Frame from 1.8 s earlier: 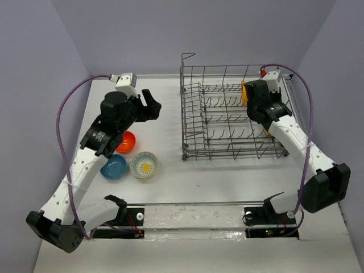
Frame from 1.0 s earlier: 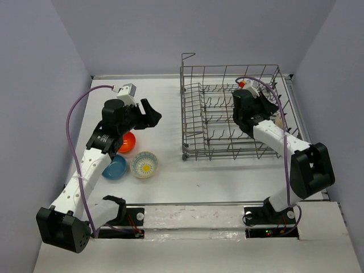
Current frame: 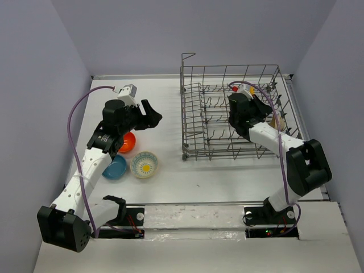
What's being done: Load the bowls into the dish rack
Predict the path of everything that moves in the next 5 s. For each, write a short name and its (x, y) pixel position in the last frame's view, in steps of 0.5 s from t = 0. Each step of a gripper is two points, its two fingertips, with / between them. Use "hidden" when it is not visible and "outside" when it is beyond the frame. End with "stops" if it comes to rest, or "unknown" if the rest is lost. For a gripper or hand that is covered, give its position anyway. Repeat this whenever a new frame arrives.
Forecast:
robot's left gripper: (147, 117)/(161, 116) (148, 117)/(162, 116) (148, 117)/(162, 116) (149, 117)/(162, 116) (149, 117)/(163, 116) (149, 117)/(163, 116) (148, 118)/(161, 116) (132, 122)/(146, 117) (109, 140)/(121, 128) (109, 149)/(120, 136) (112, 151)/(120, 141)
robot's right gripper: (272, 108)/(272, 108) (271, 108)/(272, 108) (269, 110)/(270, 110) (266, 111)/(268, 110) (263, 115)/(265, 113) (260, 116)/(264, 114) (254, 115)/(260, 112) (235, 112)/(245, 112) (225, 123)/(235, 123) (226, 128)/(236, 128) (226, 130)/(235, 129)

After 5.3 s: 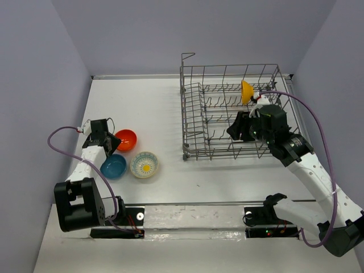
orange bowl: (126, 140) (126, 139) (127, 137) (128, 136) (129, 135) (135, 122) (150, 84) (189, 81) (213, 90) (225, 95) (226, 95)
robot's left gripper: (114, 147)/(118, 143) (117, 147)/(119, 145) (118, 145)/(121, 141) (118, 143)/(122, 138) (120, 143)/(123, 140) (123, 141)/(123, 141) (138, 88)/(138, 88) (177, 82)/(177, 82) (207, 89)/(207, 89) (212, 93)/(212, 93) (213, 93)/(213, 93)
robot's right gripper: (226, 130)/(235, 129) (226, 131)/(235, 130) (226, 131)/(235, 130) (225, 130)/(235, 130) (225, 130)/(235, 130) (225, 130)/(235, 130) (223, 118)/(233, 117) (226, 95)/(236, 96) (232, 90)/(242, 92) (233, 91)/(241, 92) (234, 94)/(238, 94)

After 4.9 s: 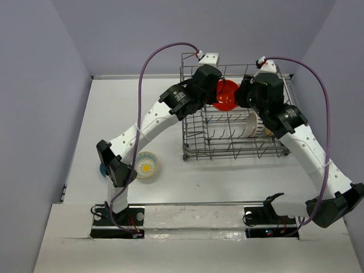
orange bowl: (226, 95) (227, 95) (231, 94) (242, 89) hidden (245, 115) (244, 118) (242, 120) (239, 123) (237, 125) (237, 125)
robot's left gripper: (212, 93)/(212, 93) (214, 93)/(214, 93) (197, 87)/(220, 89) (135, 94)/(157, 91) (131, 117)/(150, 114) (136, 116)/(155, 114) (137, 116)/(156, 115) stops
robot's right gripper: (235, 92)/(239, 92) (236, 95)/(237, 95) (242, 93)/(243, 94) (259, 91)/(260, 91) (255, 99)/(255, 99) (251, 106)/(252, 105) (250, 107)/(250, 106) (248, 109)/(248, 109) (244, 112)/(246, 110) (240, 117)/(245, 112) (235, 117)/(245, 111)

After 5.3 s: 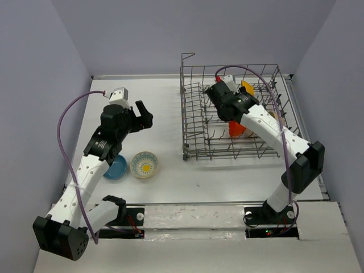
robot's left gripper: (133, 119)/(151, 115) (121, 138)/(136, 127) (121, 145)/(136, 134) (122, 152)/(136, 139) (131, 156)/(145, 143) (132, 156)/(145, 143) (125, 129)/(140, 115) (108, 96)/(124, 84) (103, 93)/(117, 81) (104, 98)/(119, 86) (105, 100)/(119, 88)
robot's right gripper: (235, 112)/(249, 107) (222, 118)/(237, 115) (211, 135)/(223, 131) (209, 139)/(220, 134) (209, 141)/(220, 136) (205, 146)/(214, 141) (176, 155)/(184, 148) (146, 178)/(155, 166) (134, 183)/(141, 170) (136, 178)/(141, 169) (138, 176)/(142, 168)

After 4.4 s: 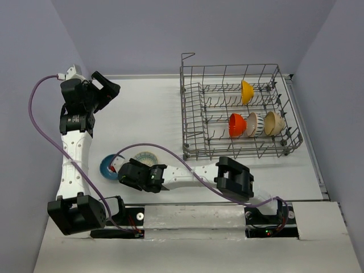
yellow and teal patterned bowl: (144, 165) (144, 165) (145, 164) (144, 161) (165, 125) (200, 86) (209, 85) (198, 91) (195, 93) (194, 95) (195, 97)
robot's left gripper: (104, 98)/(118, 86) (105, 99)/(119, 88) (105, 101)/(119, 90) (106, 102)/(120, 91) (105, 103)/(119, 92) stops
robot's right gripper: (136, 179)/(141, 169) (138, 176)/(141, 168) (139, 174)/(142, 168) (141, 170)/(141, 170) (136, 139)/(136, 139) (202, 80)/(202, 80) (203, 80)/(203, 80) (195, 85)/(195, 85) (192, 85)/(192, 85) (191, 90)/(191, 90) (191, 89)/(192, 89)

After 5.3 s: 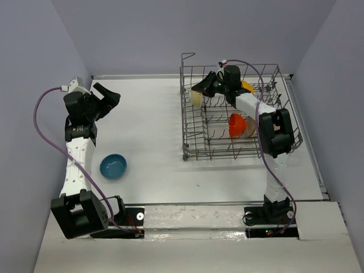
robot's left gripper: (105, 105)/(118, 95) (106, 106)/(119, 95) (106, 105)/(119, 95) (106, 106)/(119, 95) (106, 106)/(119, 95) (106, 106)/(119, 95) (106, 106)/(119, 95) (106, 106)/(119, 95) (106, 106)/(119, 95) (103, 107)/(116, 96) (89, 110)/(102, 96)
robot's right gripper: (193, 89)/(194, 89) (196, 88)/(198, 90) (198, 89)/(201, 90) (199, 89)/(202, 90) (200, 88)/(204, 90) (201, 88)/(206, 90) (202, 87)/(208, 89) (206, 92)/(213, 94) (207, 94)/(216, 96) (213, 70)/(223, 72) (152, 116)/(161, 110)

